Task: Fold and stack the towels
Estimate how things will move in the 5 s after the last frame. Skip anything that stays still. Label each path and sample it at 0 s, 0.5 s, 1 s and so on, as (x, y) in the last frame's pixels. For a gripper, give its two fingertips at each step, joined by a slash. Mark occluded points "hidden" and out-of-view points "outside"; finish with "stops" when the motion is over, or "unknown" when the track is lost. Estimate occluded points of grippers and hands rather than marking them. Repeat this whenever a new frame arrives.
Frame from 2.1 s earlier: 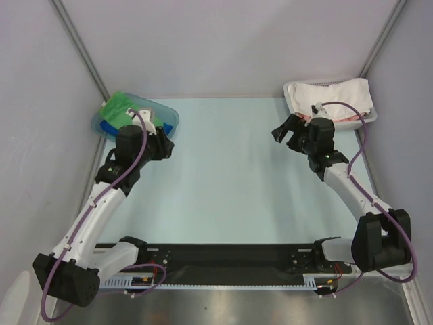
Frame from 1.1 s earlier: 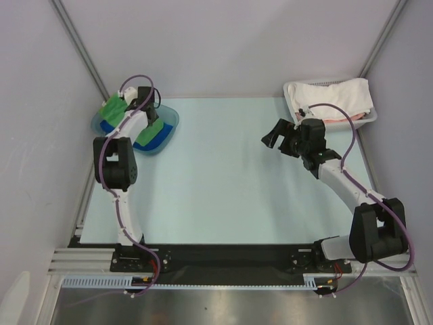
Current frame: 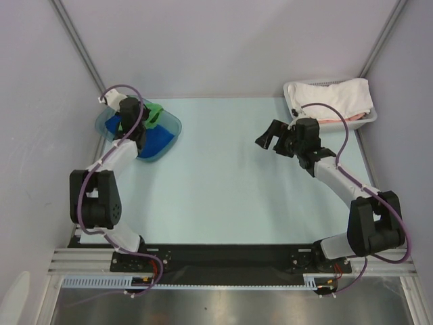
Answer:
green towel: (141, 117) (163, 108) (221, 167) (218, 167) (219, 167) (219, 167) (222, 167) (224, 168) (227, 169) stops
robot's left gripper: (139, 105)/(139, 105) (151, 97)/(151, 97) (207, 137)/(218, 135) (186, 152)/(194, 149) (186, 160)/(194, 157) (186, 163)/(194, 160) (189, 164)/(196, 161) (194, 172)/(201, 170) (194, 174)/(201, 172) stops
robot's right gripper: (257, 141)/(273, 146) (254, 141)/(271, 146) (260, 140)/(278, 146) (233, 179)/(248, 178) (214, 194)/(227, 191) (224, 190)/(224, 190) (255, 184)/(255, 184) (260, 181)/(260, 181) (262, 183)/(262, 183) stops

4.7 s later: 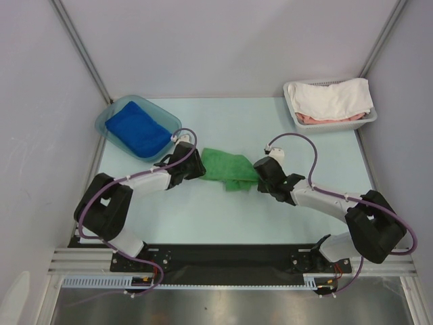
green towel: (228, 169) (228, 169) (228, 169) (228, 169) (230, 163) (233, 153) (236, 146) (243, 143) (233, 148) (229, 147) (227, 145)
robot's left gripper: (198, 172)/(205, 170) (198, 174)/(204, 172) (201, 172)/(203, 172) (201, 168)/(201, 168) (196, 136)/(196, 136) (193, 122)/(193, 122) (182, 109)/(182, 109) (182, 89)/(182, 89) (199, 84)/(199, 84) (195, 86)/(195, 86) (194, 100)/(194, 100)
robot's right gripper: (263, 183)/(263, 183) (263, 183)/(263, 183) (262, 183)/(263, 183) (263, 184)/(263, 184) (264, 149)/(264, 149) (273, 120)/(273, 120) (292, 103)/(292, 103) (297, 80)/(297, 80) (264, 90)/(264, 90) (264, 85)/(264, 85) (267, 88)/(267, 88)

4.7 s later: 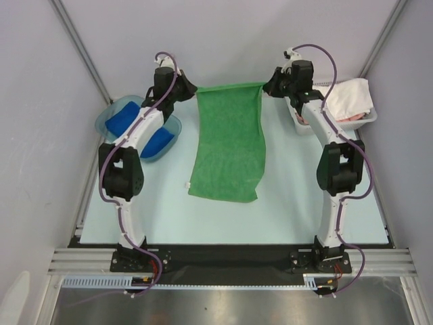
robot's left gripper: (195, 88)/(195, 88) (194, 98)/(194, 98) (175, 104)/(175, 104) (169, 106)/(169, 106) (170, 98)/(170, 98) (193, 87)/(193, 87) (195, 80)/(195, 80) (194, 90)/(194, 90) (189, 86)/(189, 86) (187, 85)/(187, 85) (186, 93)/(186, 93)
robot's right gripper: (265, 87)/(265, 87) (273, 89)/(273, 89) (276, 104)/(276, 104) (266, 114)/(266, 114) (275, 99)/(275, 99) (281, 90)/(281, 90) (272, 88)/(272, 88) (268, 93)/(268, 93) (265, 94)/(265, 94) (263, 90)/(263, 90) (262, 96)/(262, 96)

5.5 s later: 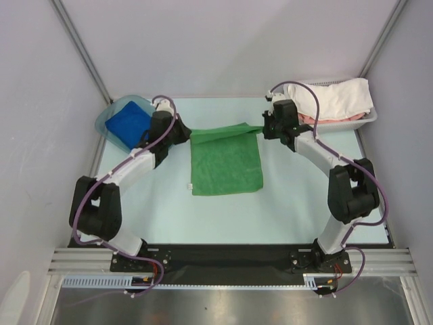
green towel: (226, 161) (225, 155) (224, 147) (224, 151) (223, 158) stops
robot's left gripper: (189, 131)/(189, 131) (188, 117)/(188, 117) (185, 103)/(185, 103) (186, 107)/(186, 107) (182, 147)/(182, 147) (186, 150)/(186, 150) (187, 150)/(187, 150) (188, 150)/(188, 150) (188, 150)/(188, 150) (190, 146)/(190, 146) (188, 136)/(188, 136)
robot's right gripper: (265, 131)/(265, 131) (265, 118)/(265, 118) (261, 100)/(261, 99) (262, 98)/(264, 97) (269, 128)/(275, 128) (217, 122)/(222, 122) (211, 130)/(220, 132) (215, 123)/(223, 127) (225, 126)/(225, 126) (248, 125)/(248, 125) (253, 121)/(253, 121)

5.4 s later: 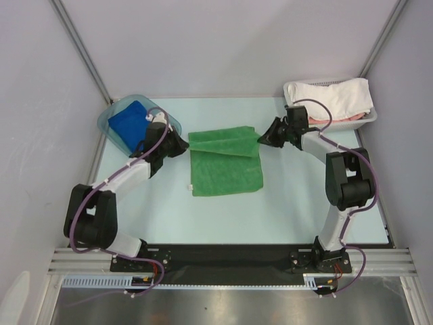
robot's left gripper: (188, 145)/(188, 145) (194, 170)/(194, 170) (194, 169)/(194, 169) (194, 169)/(194, 169) (194, 169)/(194, 169) (193, 169)/(193, 169) (191, 164)/(191, 164) (189, 166)/(189, 166) (190, 174)/(190, 174) (189, 178)/(189, 178) (190, 184)/(190, 184)
robot's right gripper: (259, 141)/(259, 141) (260, 161)/(264, 162) (253, 165)/(258, 166) (253, 168)/(258, 169) (252, 169)/(257, 169) (254, 168)/(254, 168) (259, 157)/(259, 157) (262, 160)/(262, 160) (264, 167)/(264, 167) (265, 171)/(265, 171) (265, 178)/(265, 178)

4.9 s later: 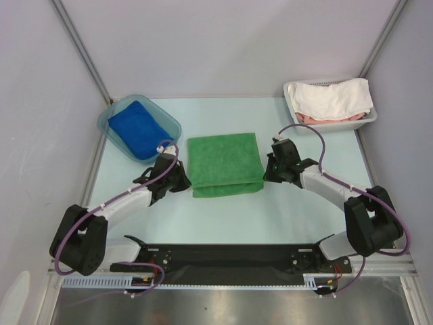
translucent teal tub: (139, 128) (139, 128) (139, 128) (139, 128) (139, 128) (139, 128) (139, 128) (138, 127) (134, 125) (130, 124) (130, 124)
blue towel: (141, 130) (141, 130) (141, 130) (141, 130) (141, 130) (141, 130) (140, 130) (139, 128) (134, 127) (130, 126) (129, 126)
robot's left gripper: (190, 183)/(190, 183) (191, 186)/(191, 186) (191, 182)/(191, 182) (190, 182)/(190, 182) (191, 190)/(191, 190) (186, 191)/(193, 190) (186, 148)/(194, 145) (186, 145)/(194, 143) (184, 143)/(191, 141) (181, 140)/(188, 138) (186, 142)/(192, 140)
robot's right gripper: (265, 177)/(265, 177) (264, 181)/(264, 181) (264, 177)/(264, 177) (264, 176)/(264, 176) (265, 186)/(266, 186) (265, 185)/(271, 186) (256, 132)/(262, 133) (251, 132)/(257, 133) stops

